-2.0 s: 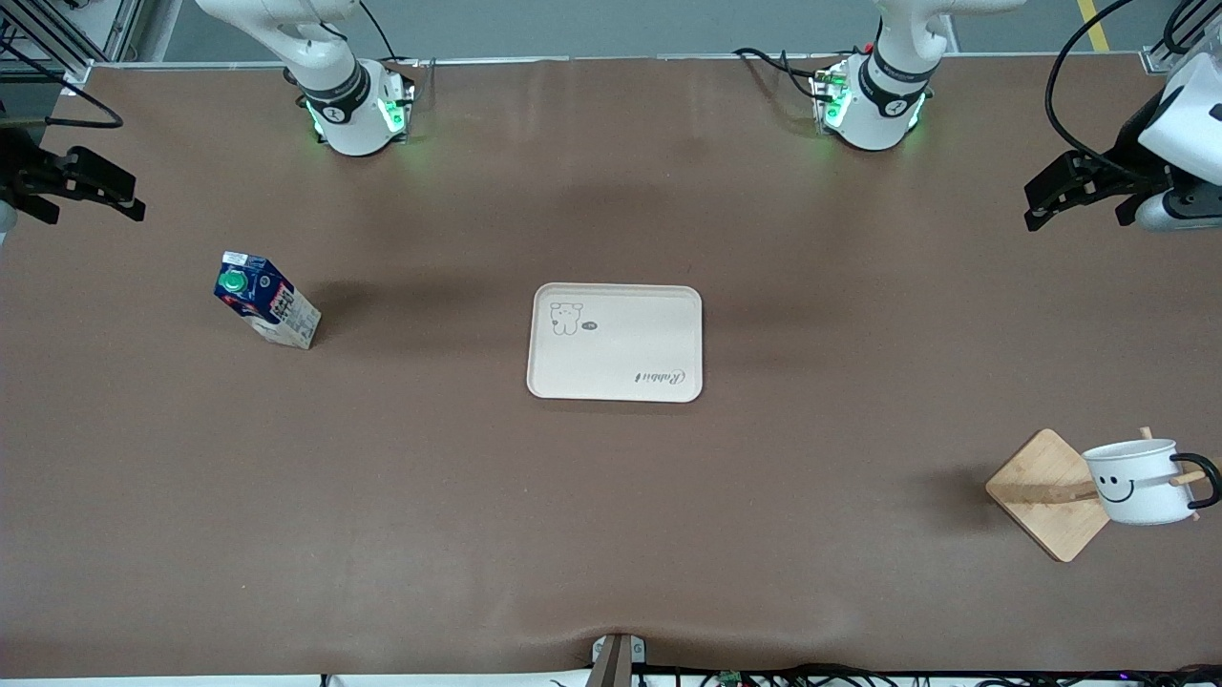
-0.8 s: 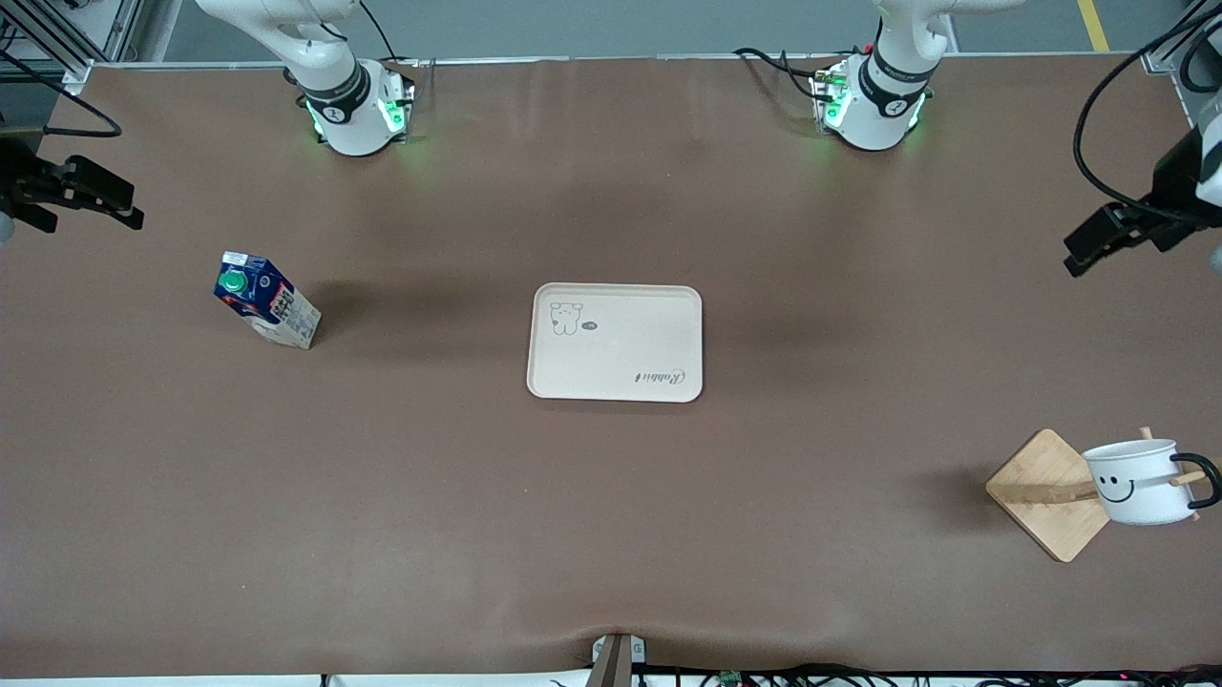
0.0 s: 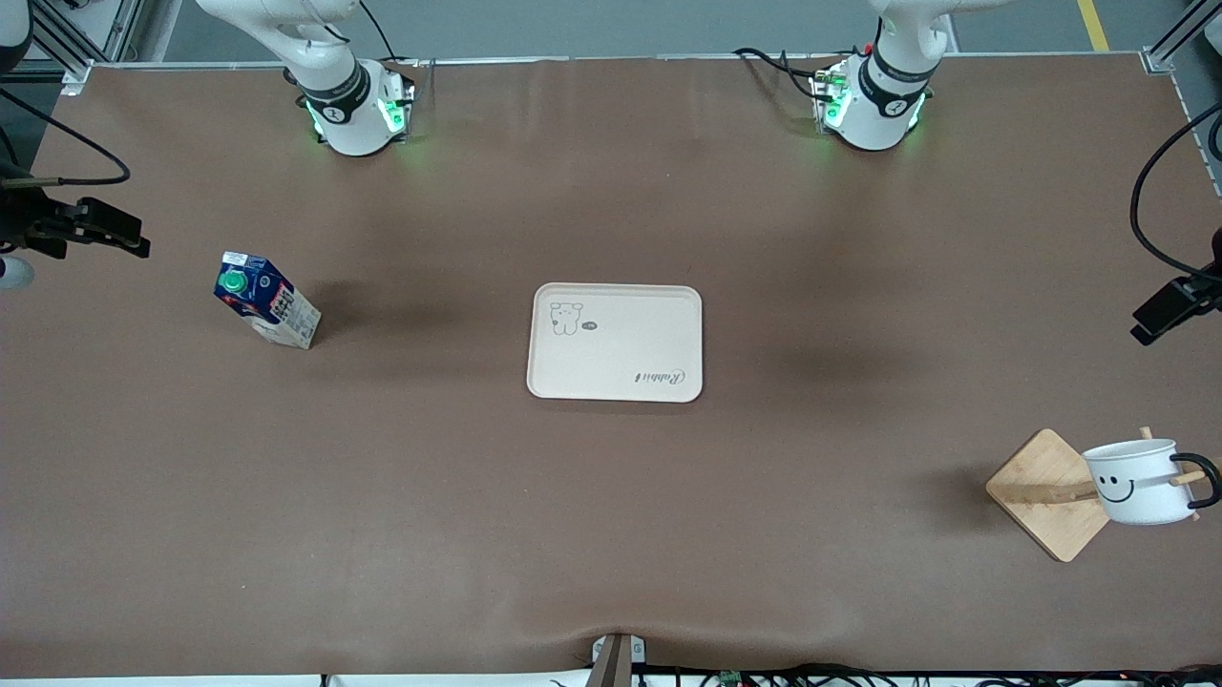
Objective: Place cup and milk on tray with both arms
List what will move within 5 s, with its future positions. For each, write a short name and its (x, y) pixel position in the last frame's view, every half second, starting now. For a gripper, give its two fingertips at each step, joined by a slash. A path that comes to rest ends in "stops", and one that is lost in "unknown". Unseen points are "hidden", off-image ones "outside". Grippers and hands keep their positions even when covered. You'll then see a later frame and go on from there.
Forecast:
blue and white milk carton: (269, 302) (269, 302) (269, 302) (269, 302) (269, 302) (269, 302) (269, 300) (316, 303) (407, 298) (517, 284) (529, 297)
white smiley cup: (1142, 481) (1142, 481) (1142, 481) (1142, 481) (1142, 481) (1142, 481) (1148, 494) (1139, 500) (1082, 477) (995, 433) (892, 404)
robot's left gripper: (1143, 340)/(1214, 310) (1125, 401)/(1183, 366) (1087, 436)/(1134, 403) (1069, 452)/(1121, 423) (1069, 474)/(1116, 451) (1076, 489)/(1110, 473) (1093, 487)/(1098, 485) (1083, 489)/(1089, 487) (1048, 467)/(1055, 465) (948, 413)/(954, 412) (838, 376)/(844, 375)
robot's right gripper: (67, 251)/(144, 250) (65, 269)/(137, 272) (112, 311)/(176, 314) (162, 306)/(217, 310) (196, 288)/(246, 294) (212, 285)/(260, 292) (231, 283)/(266, 288) (247, 280)/(281, 285) (383, 281)/(416, 286) (488, 270)/(525, 276) (528, 286)/(564, 290)

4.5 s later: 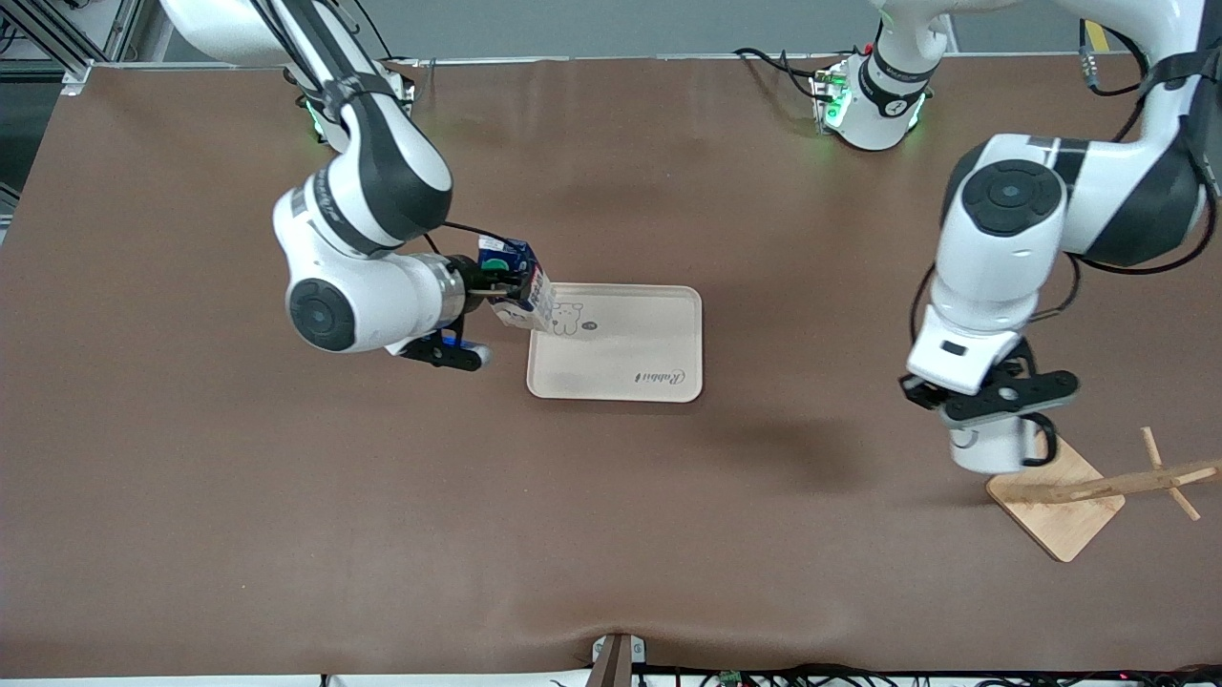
blue and white milk carton: (517, 284) (529, 297) (541, 310) (548, 317) stops
white smiley cup: (995, 433) (892, 404) (790, 374) (731, 357) hidden hidden hidden (676, 305) stops
robot's left gripper: (948, 413)/(954, 412) (838, 376)/(844, 375) (744, 346)/(749, 345) (676, 319)/(681, 318) (645, 296)/(650, 295) (644, 285)/(649, 284) (643, 294)/(664, 290) (641, 301)/(693, 290) (683, 326)/(738, 311) (743, 358)/(802, 341) (849, 390)/(914, 368)
robot's right gripper: (488, 270)/(525, 276) (528, 286)/(564, 290) (526, 296)/(562, 299) (526, 305)/(562, 307) (520, 307)/(564, 308) (513, 308)/(565, 311) (506, 314)/(559, 318) (492, 312)/(546, 315) (447, 321)/(503, 327) (325, 330)/(388, 339) (170, 297)/(238, 311)

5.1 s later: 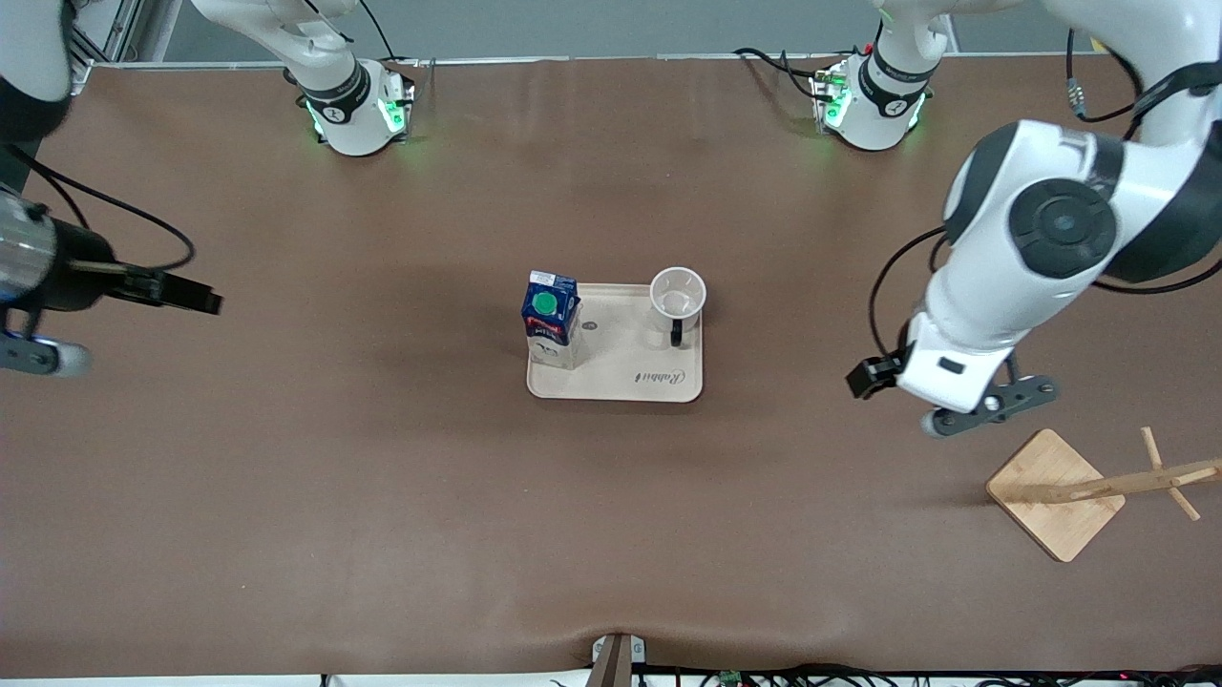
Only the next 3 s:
robot's left gripper: (864, 390)/(929, 368) (935, 362)/(1009, 341) (989, 293)/(1068, 277) (1002, 240)/(1081, 231) (1021, 222)/(1104, 220) (1044, 214)/(1129, 210) (1046, 211)/(1130, 207)
robot's right gripper: (148, 293)/(219, 305) (60, 235)/(137, 245) (71, 222)/(148, 226) stops

